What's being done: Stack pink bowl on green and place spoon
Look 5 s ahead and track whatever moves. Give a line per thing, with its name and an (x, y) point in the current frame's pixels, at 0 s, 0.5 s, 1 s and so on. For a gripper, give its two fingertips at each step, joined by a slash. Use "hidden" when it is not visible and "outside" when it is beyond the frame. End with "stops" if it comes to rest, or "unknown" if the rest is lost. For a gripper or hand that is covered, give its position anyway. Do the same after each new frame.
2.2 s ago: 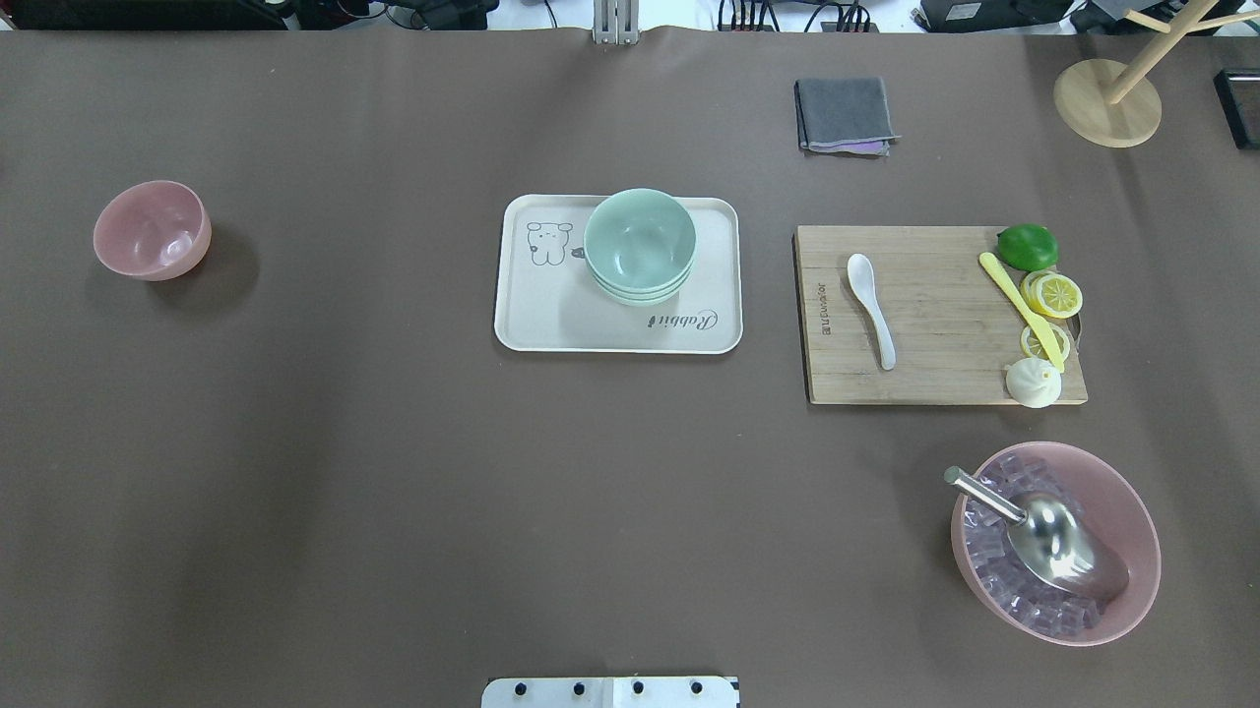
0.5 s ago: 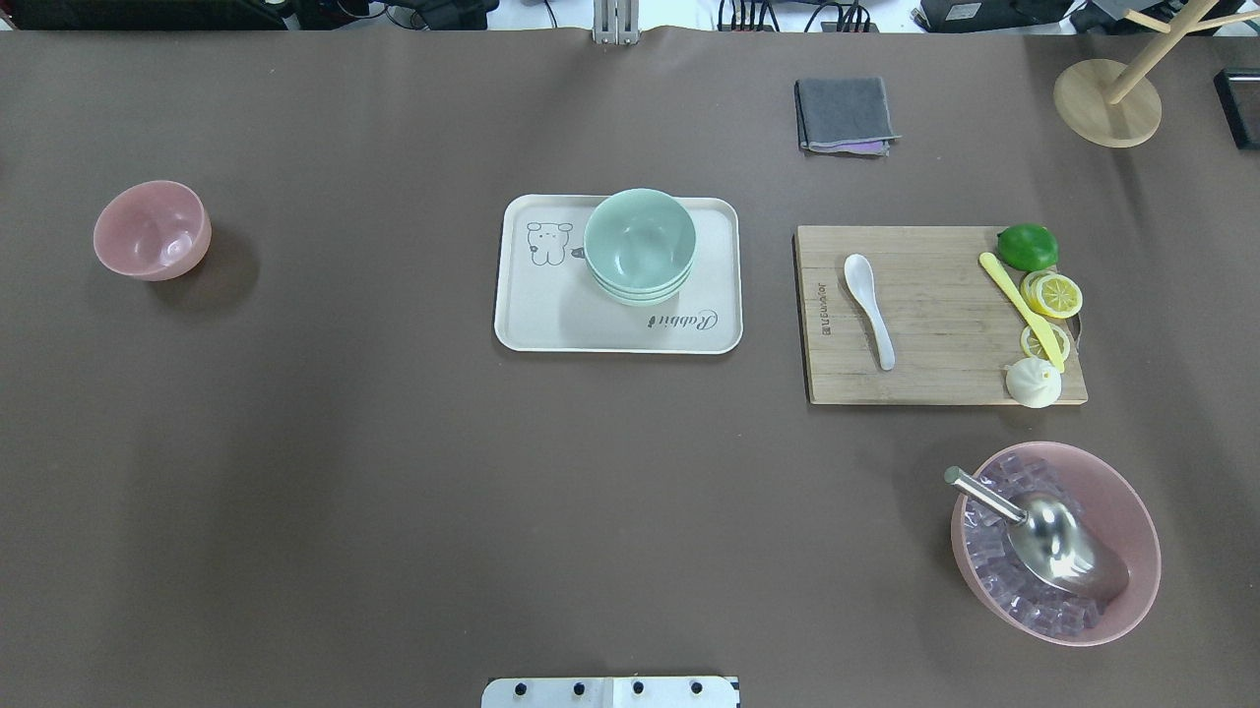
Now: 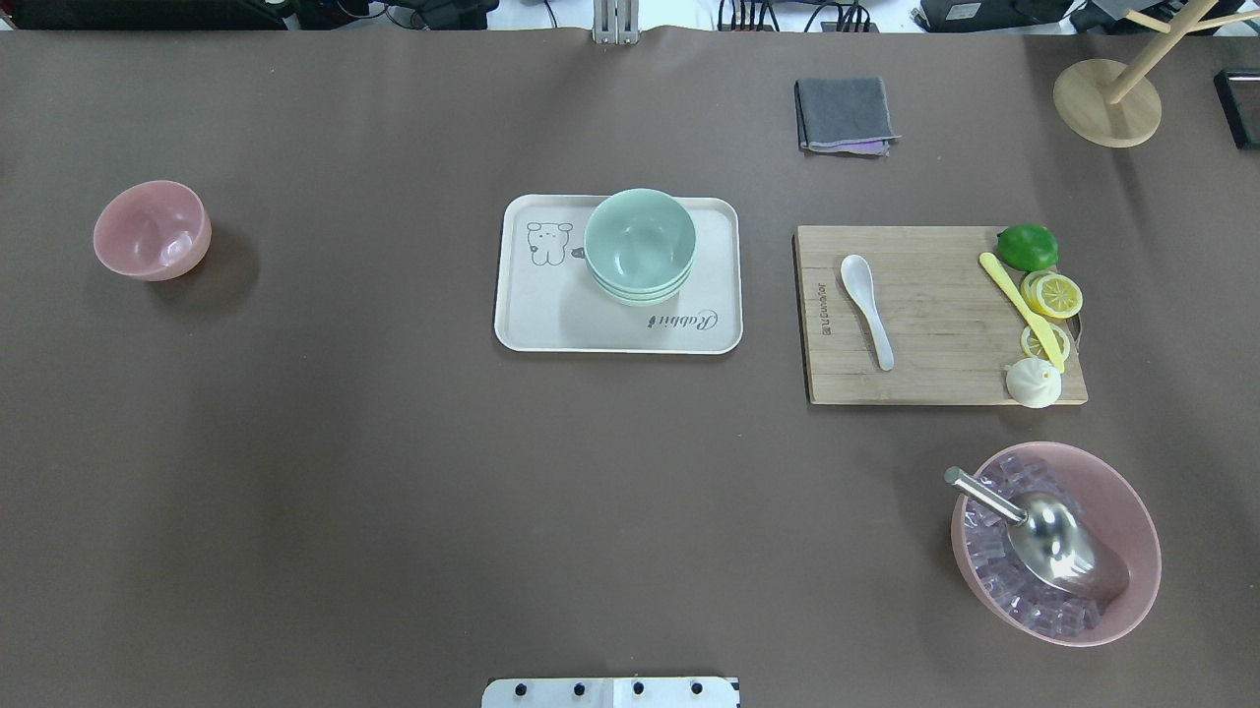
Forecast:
small pink bowl: (152, 230) (152, 230) (152, 230) (152, 230) (152, 231) (152, 232) (176, 212) (217, 178) (364, 121) (476, 149) (582, 190)
robot's left gripper: outside outside (23, 185)/(89, 201) (59, 201)/(119, 214) (79, 210)/(116, 218) (90, 219)/(118, 225) (111, 222)/(113, 222) (161, 182)/(163, 182) (298, 127)/(300, 126) (478, 161)/(481, 160) (570, 214)/(572, 213)
robot's right gripper: outside (1233, 220)/outside (1164, 233)/(1227, 206) (1156, 234)/(1219, 208) stops

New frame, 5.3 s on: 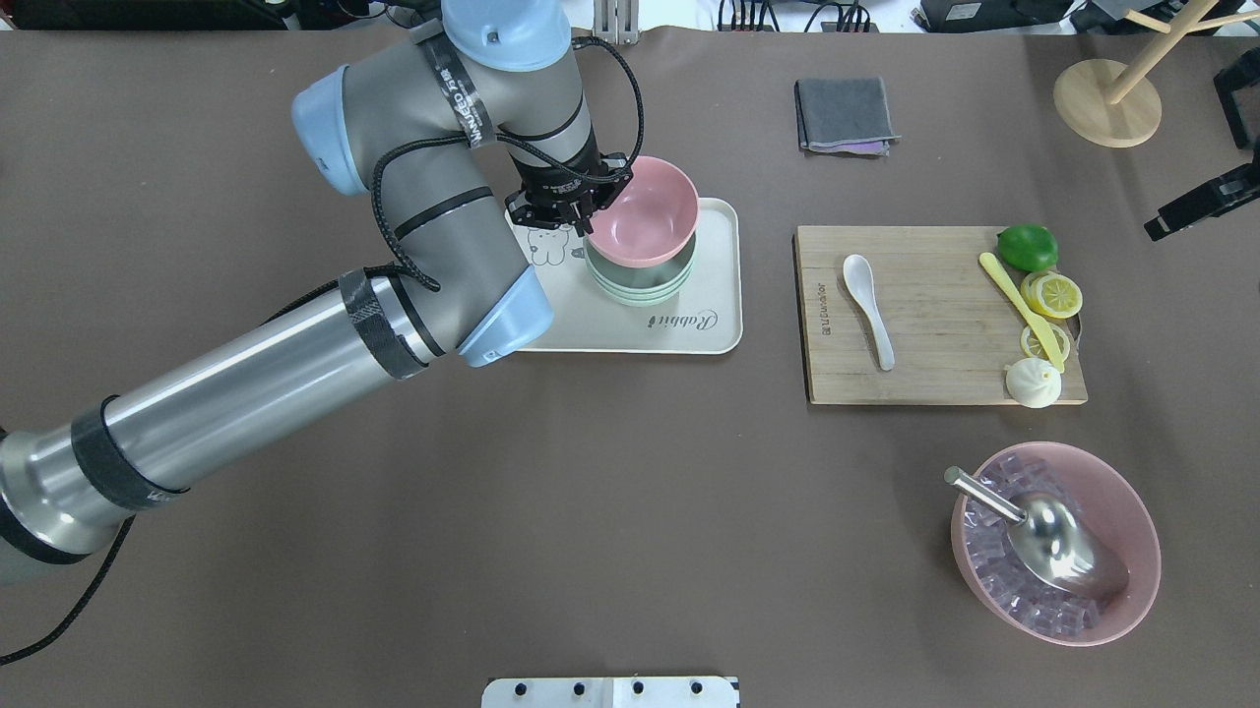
small pink bowl: (642, 212) (643, 225) (644, 233) stops
robot's left gripper: (582, 229)/(584, 228) (586, 242)/(588, 241) (586, 247)/(589, 246) (588, 253)/(590, 253) (589, 256)/(592, 255) (574, 254)/(611, 242) (448, 231)/(525, 214) (124, 167)/(212, 180) outside outside outside
robot's right gripper: (1153, 231)/(1216, 205) (1153, 231)/(1216, 206) (1153, 231)/(1216, 206) (1153, 232)/(1216, 206) (1153, 232)/(1216, 206) (1153, 232)/(1216, 206) (1119, 222)/(1184, 200) (1009, 233)/(1078, 217) (909, 278)/(979, 263) (857, 327)/(928, 314) (850, 335)/(909, 323)

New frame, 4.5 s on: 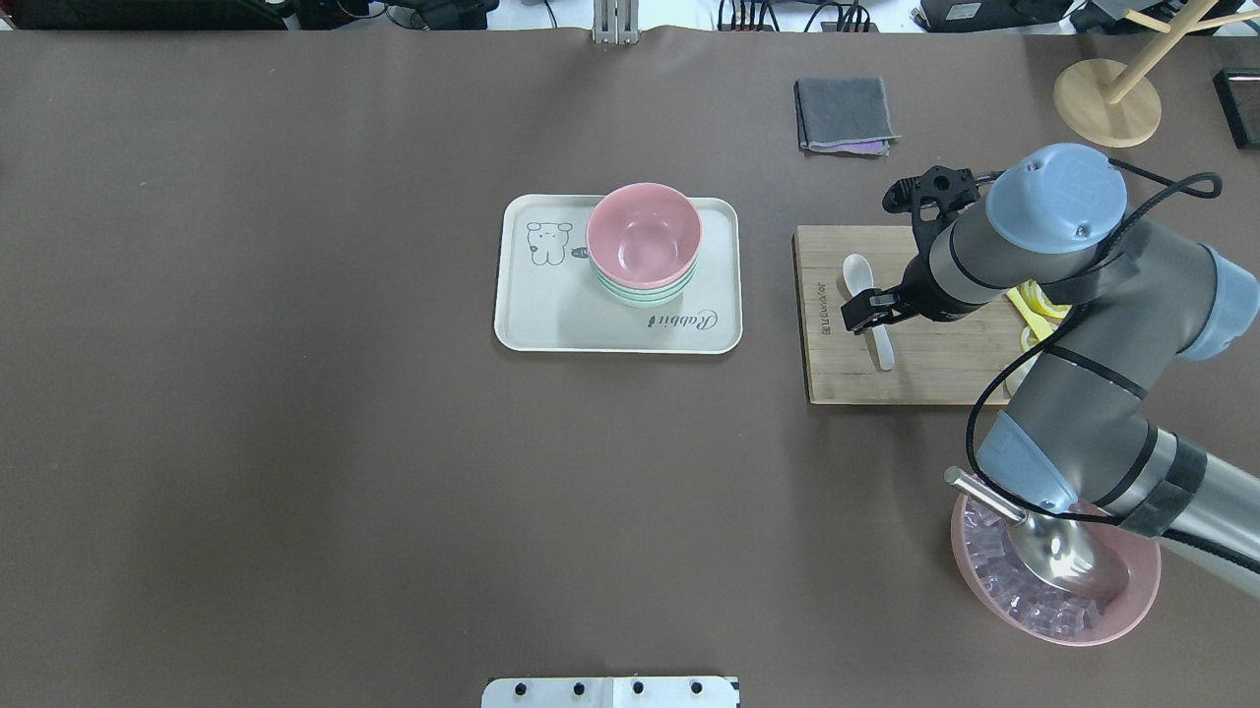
white spoon: (866, 305) (866, 305) (866, 305) (864, 302) (854, 243) (799, 173) (700, 160) (640, 220) (638, 240) (636, 267) (636, 264)
robot's right gripper: (858, 325)/(928, 312) (850, 335)/(910, 323) (856, 335)/(889, 328) (865, 330)/(877, 327) (862, 273)/(874, 271) (798, 201)/(813, 200) (688, 184)/(703, 184) (629, 242)/(643, 242) (629, 254)/(645, 253) (611, 241)/(681, 237) (716, 160)/(795, 153)

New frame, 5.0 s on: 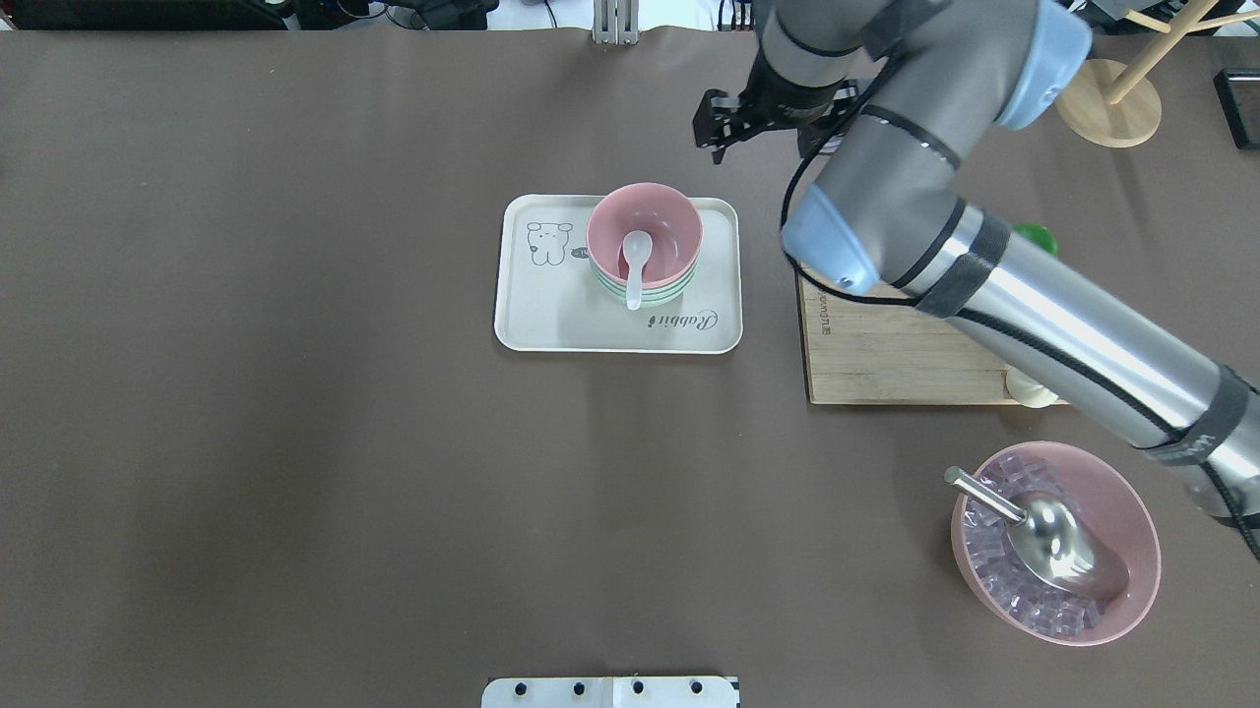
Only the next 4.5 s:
robot's right gripper: (722, 158)/(800, 151) (968, 130)/(1046, 118) (1251, 184)/outside outside outside outside outside stops

